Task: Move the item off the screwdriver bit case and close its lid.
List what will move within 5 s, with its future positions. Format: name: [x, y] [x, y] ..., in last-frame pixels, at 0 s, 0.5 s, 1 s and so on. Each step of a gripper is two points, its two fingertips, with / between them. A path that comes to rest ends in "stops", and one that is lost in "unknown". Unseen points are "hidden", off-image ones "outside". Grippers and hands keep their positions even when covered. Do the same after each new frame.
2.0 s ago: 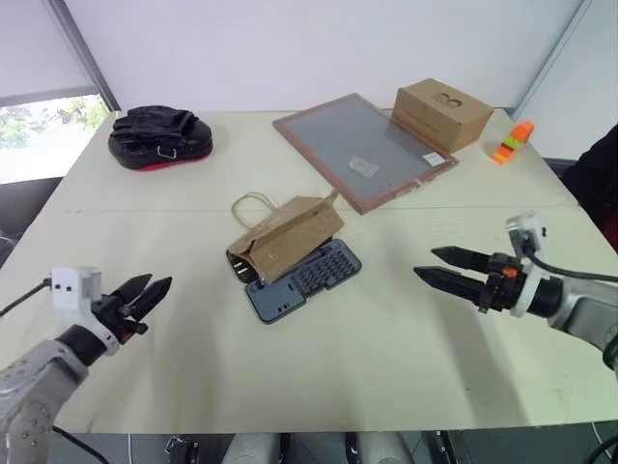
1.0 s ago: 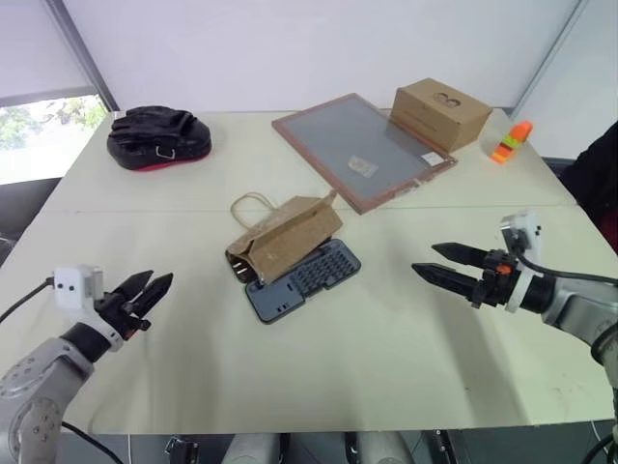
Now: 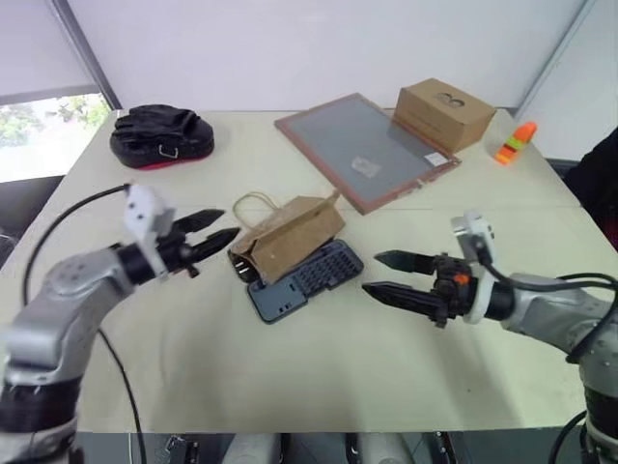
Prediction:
brown paper bag: [287, 235] [287, 235] [240, 220] [180, 202] [140, 200] [140, 214] [140, 219] stops
screwdriver bit case with tinted lid: [294, 267] [294, 267] [294, 267] [294, 267] [294, 267] [294, 267] [294, 267] [292, 267] [295, 273] [309, 288] [316, 299]
left gripper: [225, 212]/[241, 229] [265, 229]/[274, 249] [221, 219]/[230, 231] [160, 200]/[166, 206] [125, 193]/[132, 196] [154, 170]/[175, 175] [213, 201]/[239, 213] [244, 228]/[255, 248] [256, 241]/[259, 244] [279, 245]/[281, 249] [293, 243]/[295, 254]
right gripper: [374, 256]/[361, 285] [383, 260]/[365, 285] [383, 256]/[364, 280] [383, 254]/[364, 277] [384, 251]/[364, 273] [390, 243]/[371, 265] [386, 239]/[366, 265] [378, 247]/[357, 277] [380, 248]/[358, 276] stops

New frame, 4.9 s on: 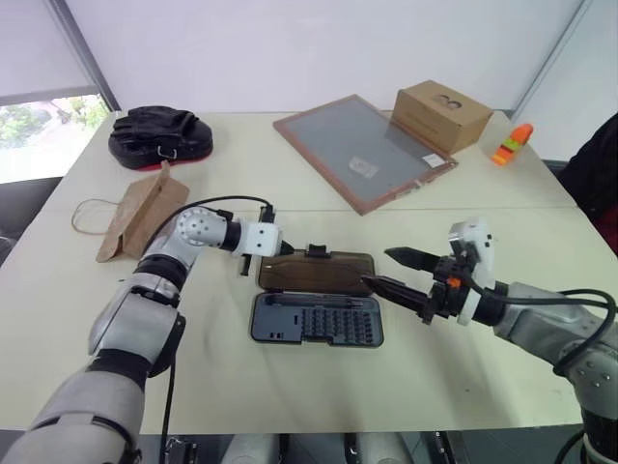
screwdriver bit case with tinted lid: [317, 299] [314, 299] [313, 299] [313, 299] [312, 299] [307, 301] [305, 296] [305, 288] [305, 280] stops
left gripper: [294, 248]/[295, 252] [292, 223]/[295, 263] [253, 258]/[265, 282] [261, 303]/[266, 313] [265, 317]/[267, 321] [264, 314]/[266, 317] [264, 311]/[266, 315] [266, 299]/[268, 301] [266, 269]/[268, 272] [267, 240]/[268, 243] [271, 237]/[271, 241]
right gripper: [384, 251]/[360, 277] [381, 250]/[358, 277] [376, 241]/[356, 266] [372, 235]/[353, 261] [360, 236]/[343, 262] [347, 250]/[341, 263] [343, 247]/[342, 252] [343, 237]/[343, 242] [345, 232]/[345, 237] [348, 227]/[348, 232] [353, 202]/[341, 231]

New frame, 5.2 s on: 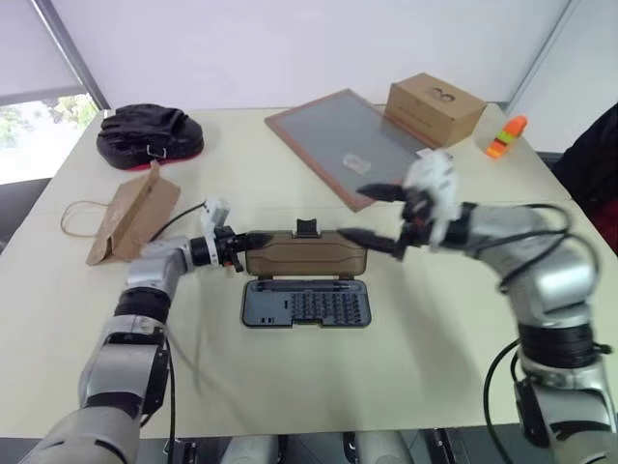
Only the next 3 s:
screwdriver bit case with tinted lid: [306, 278] [308, 302] [306, 302] stops
left gripper: [271, 236]/[271, 240] [282, 334]/[284, 338] [287, 261]/[287, 265] [311, 235]/[312, 239] [315, 265]/[314, 269] [315, 275]/[312, 278] [312, 276]/[309, 279]
right gripper: [356, 190]/[337, 231] [386, 164]/[367, 187] [353, 226]/[341, 248] [309, 333]/[304, 342] [293, 333]/[291, 338] [300, 327]/[299, 331] [295, 328]/[295, 332]

